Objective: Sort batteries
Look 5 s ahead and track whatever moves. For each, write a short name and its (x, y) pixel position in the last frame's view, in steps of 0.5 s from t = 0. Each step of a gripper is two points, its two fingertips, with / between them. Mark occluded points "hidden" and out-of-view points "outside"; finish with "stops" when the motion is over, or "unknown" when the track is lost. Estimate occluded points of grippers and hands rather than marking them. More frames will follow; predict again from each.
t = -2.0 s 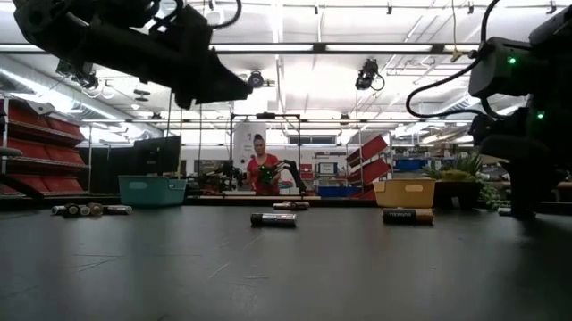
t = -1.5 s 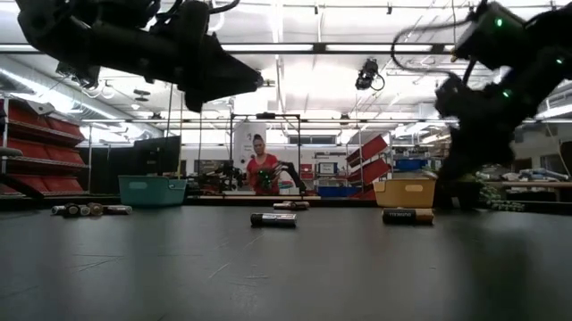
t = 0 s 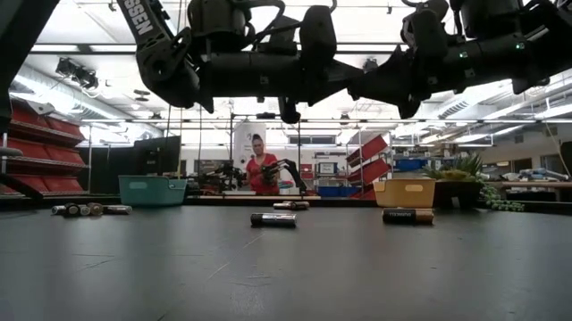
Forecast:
black and copper battery: (408, 217) (408, 217) (408, 217) (408, 217) (408, 217) (408, 217) (406, 217) (402, 216) (392, 216) (368, 191) (365, 162)
left gripper: (361, 78)/(363, 72) (263, 109)/(262, 105) (178, 145)/(175, 143) (160, 163)/(151, 162) (163, 170)/(144, 170) (175, 148)/(156, 147) (191, 130)/(174, 128) (206, 126)/(191, 124) (221, 125)/(218, 119) (233, 109)/(238, 98) (234, 102)/(239, 90)
right gripper: (349, 93)/(349, 86) (355, 107)/(351, 95) (359, 114)/(355, 102) (360, 114)/(357, 102) (362, 117)/(359, 105) (398, 156)/(393, 147) (419, 196)/(412, 190) (414, 223)/(406, 215) (404, 221)/(400, 214) (381, 196)/(378, 190) (375, 166)/(373, 162)

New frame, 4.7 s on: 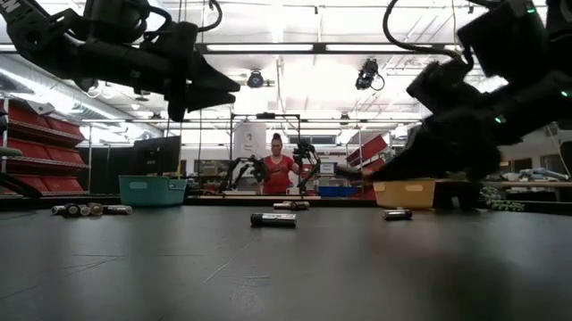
black and copper battery: (354, 175) (373, 154) hidden hidden hidden hidden hidden hidden hidden hidden hidden
small black and silver battery: (397, 215) (397, 215) (397, 215) (397, 215) (397, 215) (396, 215) (386, 204) (363, 155) (338, 71) (333, 53) (336, 50)
left gripper: (235, 99)/(240, 87) (233, 103)/(239, 92) (231, 105)/(238, 95) (231, 105)/(238, 95) (231, 105)/(238, 95) (231, 105)/(238, 95) (233, 103)/(239, 92) (256, 96)/(262, 84) (309, 90)/(315, 74) (339, 87)/(345, 71) (346, 71)/(346, 57)
right gripper: (367, 179)/(366, 175) (381, 158)/(378, 154) (405, 156)/(391, 153) (404, 156)/(391, 153) (388, 162)/(383, 158) (386, 206)/(379, 200) (375, 208)/(371, 202) (354, 155)/(351, 149) (331, 67)/(328, 61) (326, 46)/(324, 40) (327, 42)/(325, 36)

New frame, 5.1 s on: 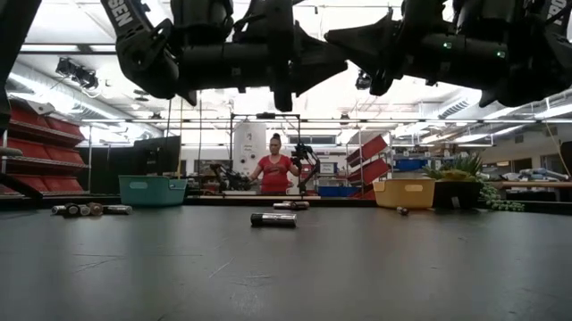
small black and silver battery: (336, 49) (335, 54) (332, 65) (274, 97) (198, 132) hidden hidden hidden hidden hidden hidden
left gripper: (347, 67)/(345, 54) (351, 69)/(347, 58) (338, 76)/(338, 66) (275, 101)/(277, 95) (200, 137)/(197, 133) (188, 151)/(178, 149) (176, 165)/(158, 164) (185, 151)/(166, 152) (158, 154)/(151, 152) (110, 131)/(105, 128) outside
right gripper: (327, 41)/(325, 35) (327, 44)/(326, 38) (332, 65)/(329, 53) (350, 92)/(348, 77) (369, 112)/(370, 98) (370, 109)/(372, 95) (371, 106)/(373, 92) (372, 109)/(374, 96) (371, 117)/(372, 106) (364, 102)/(364, 96) (354, 83)/(355, 75)

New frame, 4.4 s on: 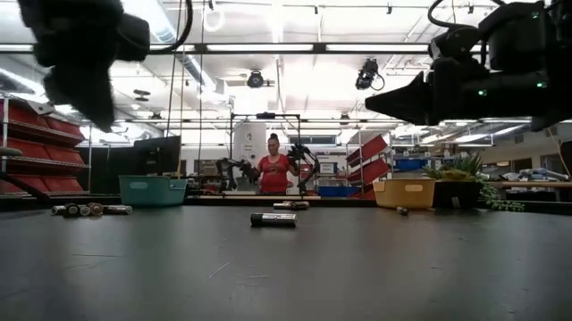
black and copper battery: hidden hidden hidden hidden hidden hidden hidden hidden hidden (46, 187) (178, 146)
left gripper: (110, 131)/(105, 128) outside outside outside outside outside outside outside outside (58, 190)/(56, 182) (185, 145)/(186, 138)
right gripper: (366, 106)/(366, 100) (356, 87)/(357, 79) (347, 68)/(349, 59) (347, 66)/(349, 57) (347, 66)/(349, 57) (347, 66)/(349, 57) (347, 66)/(349, 57) (347, 66)/(349, 57) (346, 69)/(348, 60) (344, 77)/(346, 67) (343, 85)/(345, 74)

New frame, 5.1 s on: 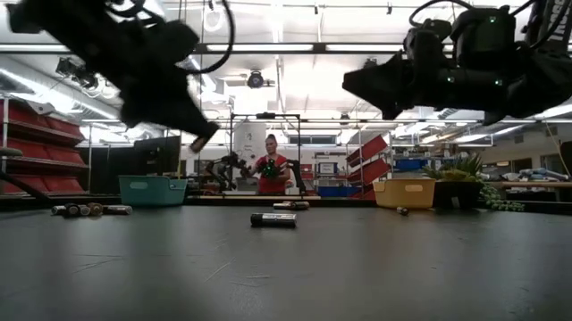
black and copper battery: (205, 137) (263, 93) (316, 60) (343, 68) (340, 78) hidden hidden hidden hidden hidden hidden
small black and silver battery: (402, 211) (402, 211) (402, 211) (402, 211) (402, 211) (402, 211) (402, 211) (403, 211) (404, 211) (406, 211) (427, 212)
left gripper: (211, 136)/(212, 129) (268, 91)/(267, 84) (320, 57)/(319, 49) (348, 65)/(347, 57) (344, 79)/(343, 72) (337, 91)/(336, 86) (331, 104)/(328, 99) (324, 114)/(322, 111) (320, 117)/(317, 115) (315, 121)/(312, 119) (312, 125)/(308, 123)
right gripper: (342, 86)/(345, 75) (339, 93)/(337, 82) (334, 97)/(328, 87) (328, 95)/(322, 85) (332, 102)/(328, 93) (356, 127)/(350, 120) (381, 152)/(373, 147) (400, 175)/(390, 172) (400, 191)/(389, 188) (400, 207)/(388, 205) (397, 209)/(388, 207)

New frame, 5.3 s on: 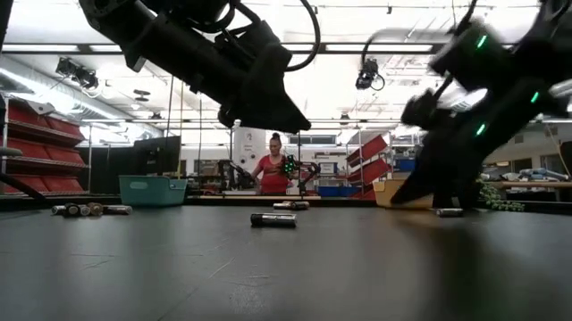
small black and silver battery: (450, 212) (464, 214) (459, 213) (446, 209) (422, 178) (392, 112) (373, 71) (373, 72) (337, 86) (248, 122) (189, 155)
left gripper: (310, 128)/(307, 125) (314, 121)/(310, 119) (312, 124)/(309, 122) (312, 125)/(308, 123) (323, 121)/(323, 116) (350, 111)/(359, 100) (376, 88)/(373, 64) (376, 85)/(372, 68) (341, 96)/(337, 84) (253, 125)/(249, 120) (194, 156)/(189, 154)
right gripper: (398, 204)/(391, 201) (456, 202)/(447, 191) (455, 214)/(447, 207) (444, 213)/(438, 208) (421, 180)/(416, 175) (389, 111)/(386, 105) (370, 70)/(367, 59) (371, 73)/(368, 59) (374, 83)/(372, 67) (383, 99)/(381, 85) (388, 107)/(387, 95)

